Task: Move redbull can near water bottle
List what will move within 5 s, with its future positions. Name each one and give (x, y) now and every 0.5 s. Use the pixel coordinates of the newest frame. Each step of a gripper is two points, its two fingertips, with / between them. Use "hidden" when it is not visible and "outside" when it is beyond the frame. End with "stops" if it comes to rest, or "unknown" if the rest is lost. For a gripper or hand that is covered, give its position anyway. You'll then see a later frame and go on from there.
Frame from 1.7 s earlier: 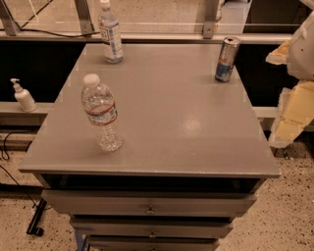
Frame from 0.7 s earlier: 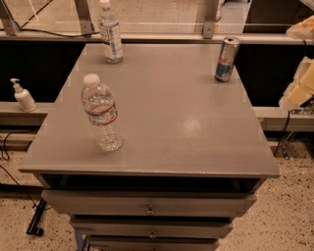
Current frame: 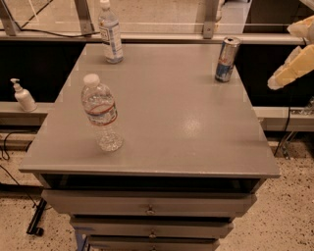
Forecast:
Red Bull can: (227, 59) (227, 59) (227, 59) (227, 59) (227, 59) (227, 59) (227, 59) (229, 59) (233, 56) (215, 60) (188, 70)
robot gripper: (271, 84)/(289, 29) (256, 83)/(281, 39) (249, 82)/(276, 43) (244, 82)/(272, 45) (232, 83)/(262, 51) (220, 80)/(252, 51) (216, 71)/(240, 51) (219, 62)/(233, 51) (222, 58)/(234, 49) (203, 63)/(218, 51) (175, 75)/(191, 59)

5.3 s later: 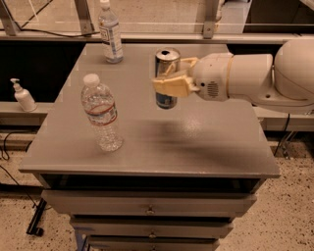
Red Bull can: (167, 78) (150, 89) (140, 100) (134, 109) (131, 116) (129, 122) (131, 126) stops
robot gripper: (154, 84)/(170, 65) (136, 97)/(152, 75) (128, 110)/(143, 86) (122, 120)/(136, 94) (119, 127)/(133, 101) (117, 132)/(132, 107) (119, 137)/(133, 112) (119, 139)/(135, 112) (118, 142)/(138, 110) (129, 156)/(154, 98) (171, 146)/(206, 87)

